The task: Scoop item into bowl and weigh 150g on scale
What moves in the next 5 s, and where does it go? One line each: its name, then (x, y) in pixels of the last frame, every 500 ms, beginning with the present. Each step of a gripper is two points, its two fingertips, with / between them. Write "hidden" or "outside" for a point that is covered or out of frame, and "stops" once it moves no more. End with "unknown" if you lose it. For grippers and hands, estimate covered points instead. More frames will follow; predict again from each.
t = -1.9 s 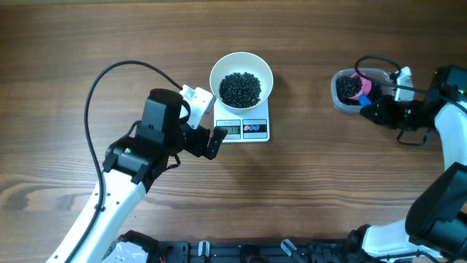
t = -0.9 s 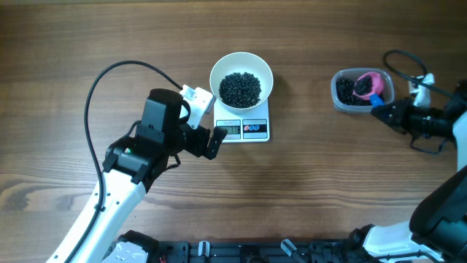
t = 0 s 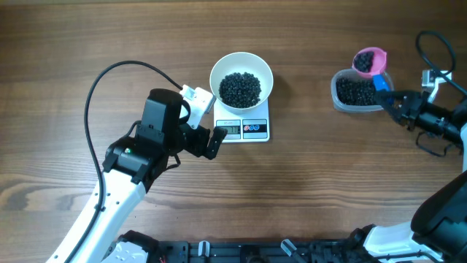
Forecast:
pink scoop with blue handle: (372, 67) (350, 55) (300, 50) (266, 62) (258, 65) (252, 66) stops
robot's right gripper: (376, 94)/(376, 95) (354, 85)/(354, 86) (310, 79)/(310, 79) (273, 89)/(274, 89) (265, 92)/(266, 92) (266, 91)/(267, 90) (266, 91)/(267, 90) (265, 92)/(265, 91) (267, 92)/(268, 91) stops

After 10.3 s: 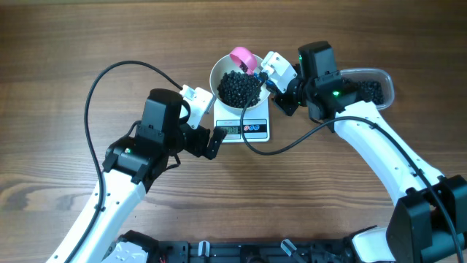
pink scoop with blue handle: (247, 64) (246, 61) (246, 59) (269, 53) (327, 42) (378, 41) (377, 71) (371, 82) (365, 88) (357, 89) (356, 90)
robot's right gripper: (270, 87)/(271, 85) (272, 84)/(272, 83) (267, 85)/(268, 83) (263, 76)/(264, 75) (297, 50)/(298, 50) (376, 78)/(377, 78) (380, 103)/(381, 102) (373, 113)/(375, 113) (371, 111)/(372, 111) (360, 115)/(361, 115) (358, 115)/(359, 115)

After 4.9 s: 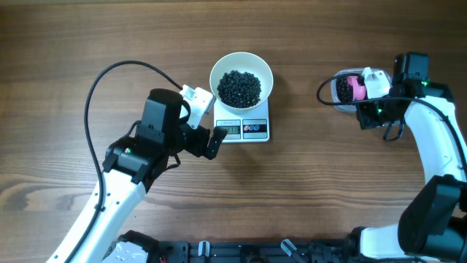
pink scoop with blue handle: (357, 90) (353, 89) (354, 90) (354, 90) (357, 90) (371, 86) (374, 70) (343, 56) (293, 47) (265, 52) (250, 67)
robot's right gripper: (359, 117)/(361, 116) (352, 113)/(354, 113) (361, 116)/(362, 116) (357, 114)/(358, 114) (360, 114)/(362, 114) (375, 111)/(376, 111) (376, 99)/(377, 99) (360, 79)/(360, 79) (299, 71)/(299, 71) (271, 82)/(272, 81) (264, 94)/(265, 93)

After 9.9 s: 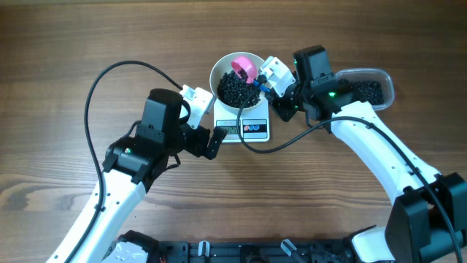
pink scoop with blue handle: (248, 72) (247, 73) (247, 72) (248, 72) (248, 71) (248, 70) (290, 52) (332, 34) (362, 33) (375, 55) (385, 74)
robot's right gripper: (268, 95)/(269, 94) (267, 96)/(267, 95) (268, 96)/(269, 95) (269, 94)/(270, 93) (271, 93)/(271, 91) (271, 91)/(272, 90) (266, 84)/(267, 83) (300, 57)/(302, 56) (386, 84)/(388, 84) (396, 97)/(397, 97) (385, 101)/(386, 101)

